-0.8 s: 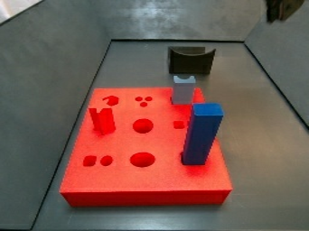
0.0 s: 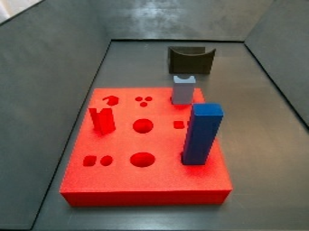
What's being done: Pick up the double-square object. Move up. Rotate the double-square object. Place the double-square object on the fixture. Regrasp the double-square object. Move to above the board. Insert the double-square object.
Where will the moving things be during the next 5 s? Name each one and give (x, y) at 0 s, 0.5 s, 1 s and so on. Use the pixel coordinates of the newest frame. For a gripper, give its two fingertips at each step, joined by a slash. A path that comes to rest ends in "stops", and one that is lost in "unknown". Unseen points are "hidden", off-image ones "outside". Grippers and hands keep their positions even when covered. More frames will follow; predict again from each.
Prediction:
grey-blue two-pronged double-square peg: hidden hidden hidden (147, 2) (165, 17) (184, 31) (203, 45) (203, 61) (203, 77) (196, 80) (191, 95)
gripper: outside outside outside outside outside outside (220, 43)/(192, 43) (213, 65)/(187, 66) (220, 77)/(195, 78) (210, 78)/(184, 78) (206, 94)/(182, 94)

